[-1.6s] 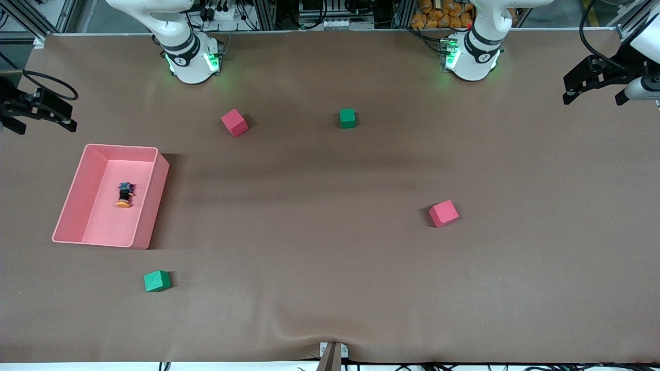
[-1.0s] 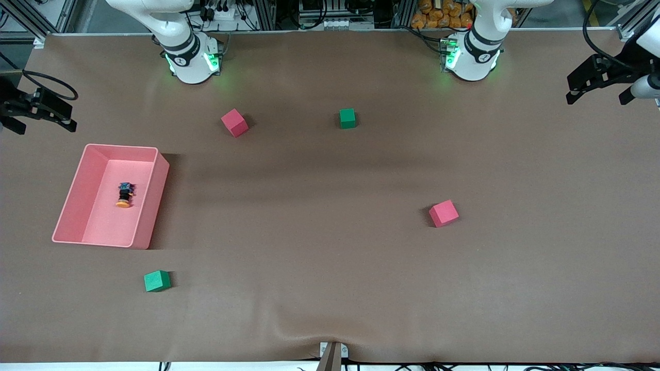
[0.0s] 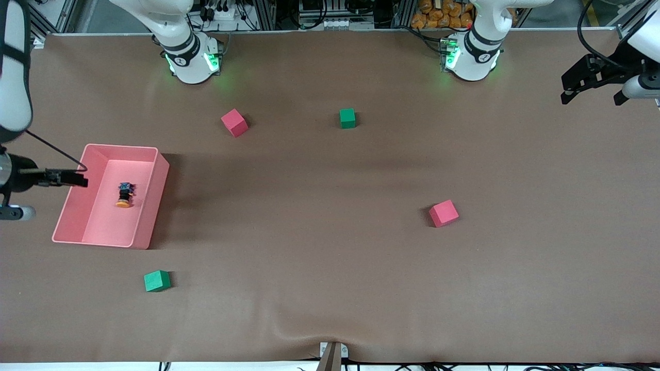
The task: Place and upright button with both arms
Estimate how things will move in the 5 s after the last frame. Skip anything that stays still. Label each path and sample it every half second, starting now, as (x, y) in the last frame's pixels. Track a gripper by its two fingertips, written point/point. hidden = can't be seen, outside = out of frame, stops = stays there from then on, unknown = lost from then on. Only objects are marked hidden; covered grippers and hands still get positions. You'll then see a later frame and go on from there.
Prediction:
black push button with orange cap: (125, 195) (125, 195) (125, 195) (125, 195) (125, 195) (124, 195) (115, 194) (106, 193) (183, 200) (287, 208) (328, 199)
robot's left gripper: (564, 101)/(614, 101) (565, 101)/(615, 101) (560, 100)/(609, 101) (558, 101)/(607, 102) (558, 101)/(607, 102) (558, 100)/(607, 101) (549, 100)/(598, 102) (524, 104)/(571, 108) (504, 125)/(547, 131) (485, 141)/(523, 147) (478, 143)/(515, 150)
robot's right gripper: (49, 182)/(84, 182) (73, 192)/(102, 194) (96, 200)/(122, 202) (95, 199)/(121, 201) (108, 199)/(132, 201) (118, 201)/(126, 201) (108, 200)/(117, 201) (97, 199)/(107, 199) (180, 208)/(191, 209) (283, 214)/(293, 215) (324, 201)/(333, 202)

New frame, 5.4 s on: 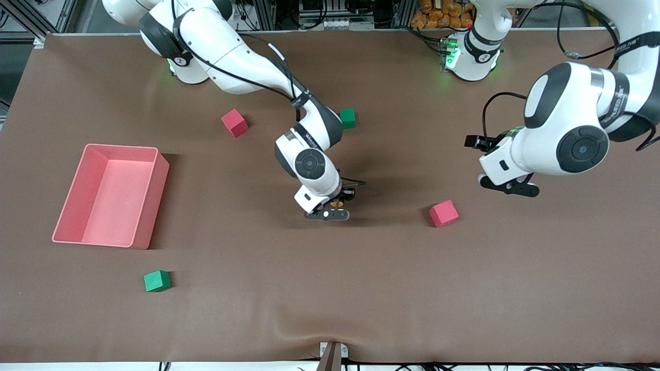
robot's left gripper: (472, 144)/(507, 151) (461, 146)/(494, 152) (411, 149)/(443, 151) (357, 161)/(385, 161) (341, 175)/(366, 175) (328, 181)/(350, 181) (329, 184)/(350, 184) (328, 186)/(347, 187) (330, 188)/(347, 189) stops
robot's right gripper: (332, 201)/(342, 201) (326, 206)/(352, 206) (265, 226)/(295, 232) (162, 219)/(194, 234) (108, 196)/(140, 208) (58, 138)/(99, 147) (37, 124)/(80, 128) (39, 115)/(82, 119) (38, 113)/(81, 117) (36, 114)/(80, 116) (31, 114)/(75, 117)

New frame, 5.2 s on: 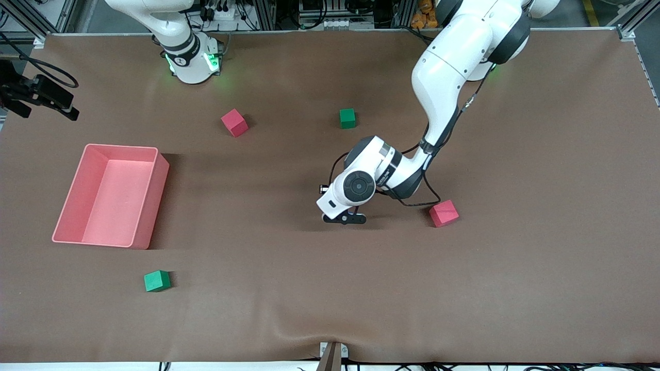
black push button with orange cap: hidden (319, 207) (309, 209) (302, 210) (300, 212) (300, 214) (304, 215) stops
robot's left gripper: (331, 192)/(342, 193) (311, 200)/(323, 200) (297, 208)/(309, 206) (295, 211)/(308, 209) (290, 211)/(302, 211) (296, 216)/(308, 217) (300, 218)/(312, 219) (288, 208)/(314, 210) (279, 186)/(305, 184) (275, 163)/(305, 158) (313, 146)/(350, 139)

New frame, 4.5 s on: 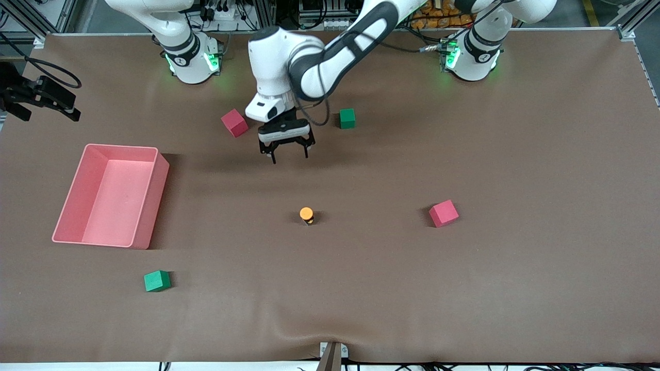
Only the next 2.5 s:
robot's left gripper: (276, 162)/(305, 156) (318, 145)/(355, 138) (421, 124)/(465, 118) (517, 121)/(564, 121) (543, 118)/(586, 118) (551, 111)/(595, 112)

